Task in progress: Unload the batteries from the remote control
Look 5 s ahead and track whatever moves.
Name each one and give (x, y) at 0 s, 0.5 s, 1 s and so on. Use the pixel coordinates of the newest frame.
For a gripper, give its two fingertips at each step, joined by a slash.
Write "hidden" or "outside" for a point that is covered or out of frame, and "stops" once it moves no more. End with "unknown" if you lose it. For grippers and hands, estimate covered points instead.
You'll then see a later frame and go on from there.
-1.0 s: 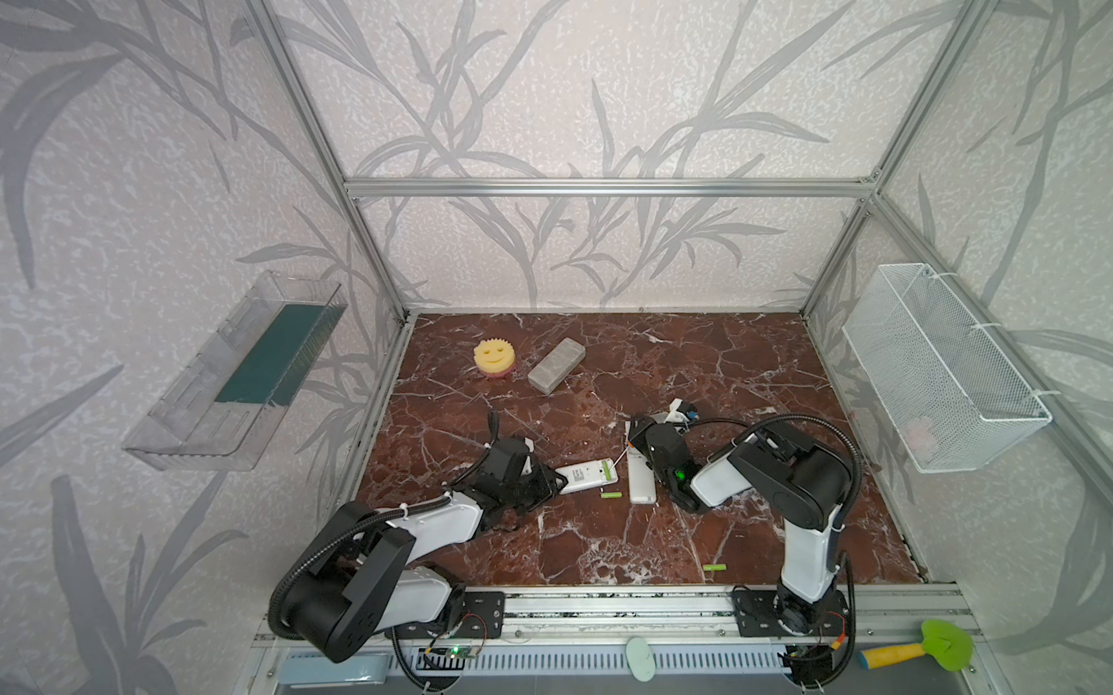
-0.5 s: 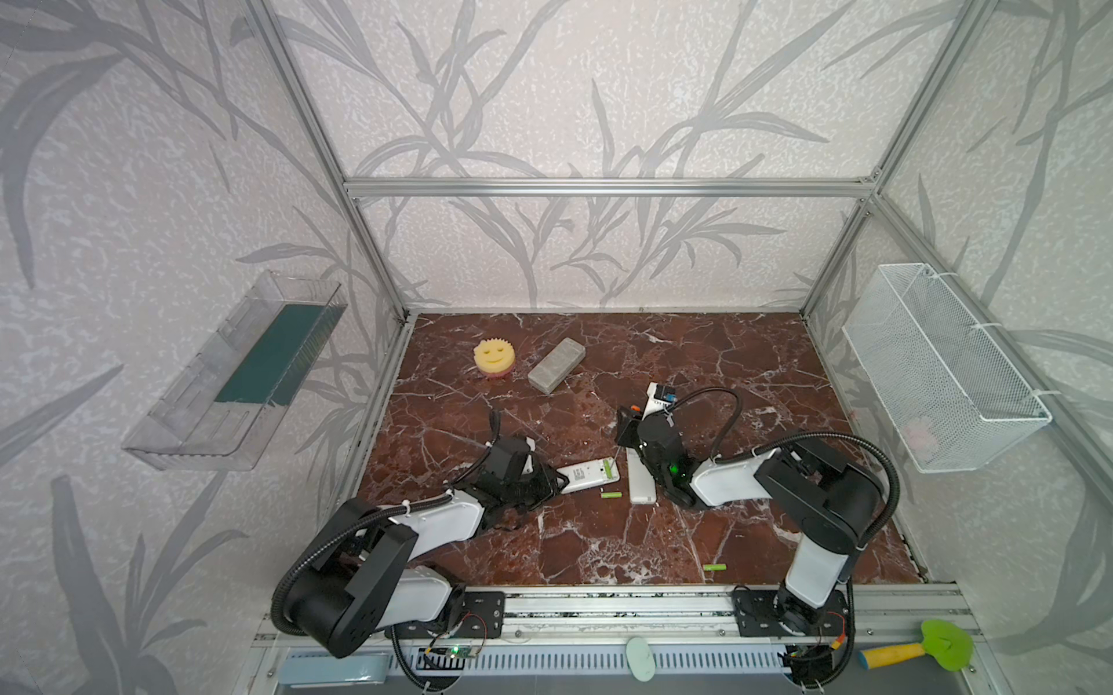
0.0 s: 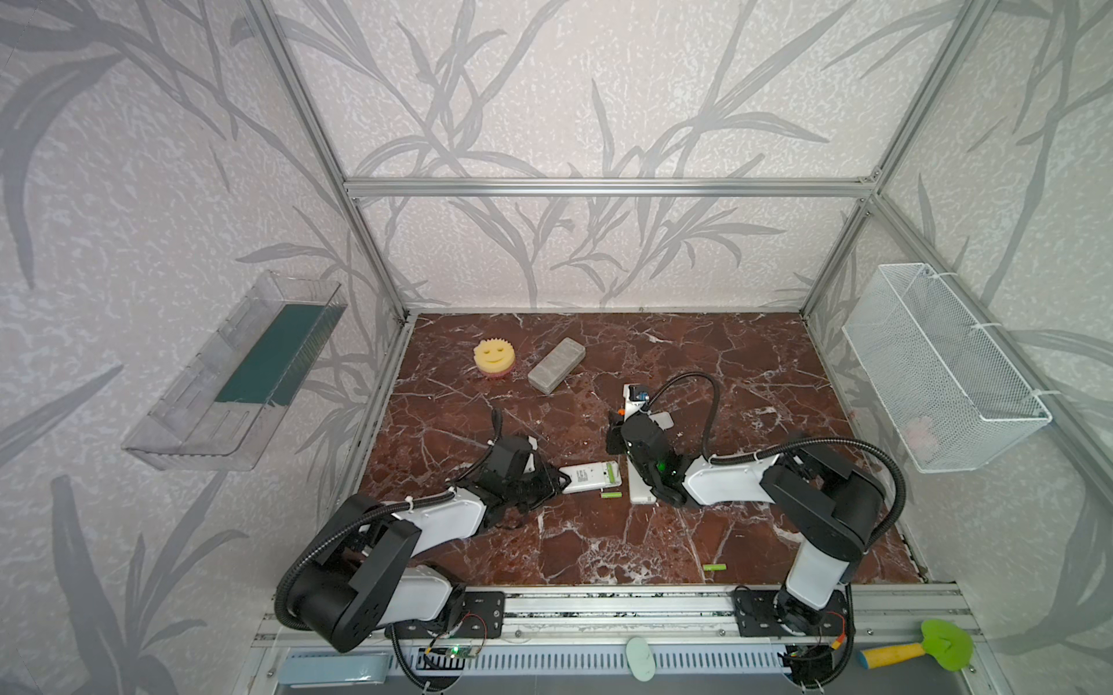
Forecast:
green battery: (610, 495) (610, 495) (610, 495) (607, 500) (604, 505) (600, 511) (590, 523) (581, 533) (574, 540) stops
green battery: (612, 473) (612, 473) (612, 473) (616, 483) (620, 495) (624, 507) (623, 514) (624, 504) stops
orange and black screwdriver: (617, 424) (611, 426) (605, 427) (604, 430) (605, 434) (605, 438) (598, 434) (610, 412) (710, 410) (723, 444) (729, 457)
robot's left gripper: (561, 488)/(571, 481) (562, 487)/(571, 481) (562, 487)/(571, 481) (562, 488)/(571, 481) (562, 488)/(571, 481) (562, 487)/(571, 480) (562, 487)/(572, 481) (559, 491)/(569, 485) (544, 466)/(557, 462) (524, 444)/(538, 440) (515, 447)/(530, 442)
robot's right gripper: (610, 413)/(618, 412) (596, 410)/(605, 408) (592, 413)/(601, 411) (593, 416)/(601, 413) (592, 420)/(601, 417) (592, 428)/(600, 424) (587, 425)/(595, 421) (598, 405)/(606, 401) (696, 407)/(704, 407) (720, 451)/(729, 452) (717, 450)/(733, 453)

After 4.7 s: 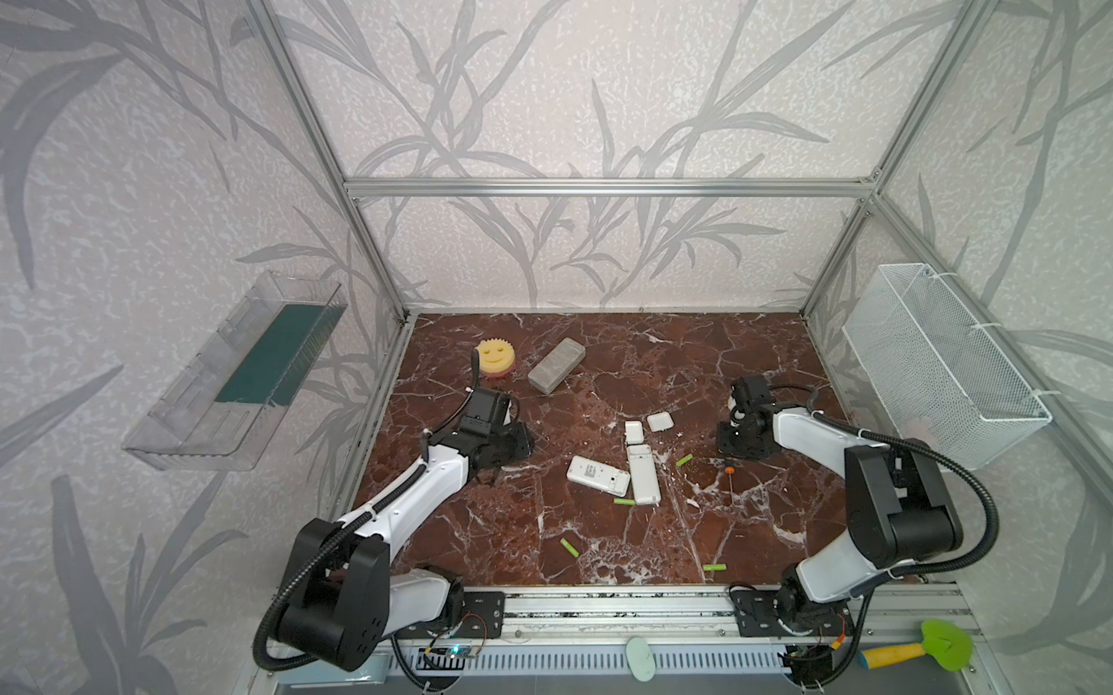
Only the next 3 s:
robot's left gripper: (520, 446)/(535, 442) (509, 442)/(525, 438) (475, 405)/(503, 398) (443, 402)/(487, 399) stops
robot's right gripper: (717, 448)/(732, 451) (718, 449)/(734, 451) (727, 399)/(749, 401) (742, 414)/(785, 419) (736, 415)/(780, 419) (731, 410)/(774, 413) (726, 408)/(768, 409)

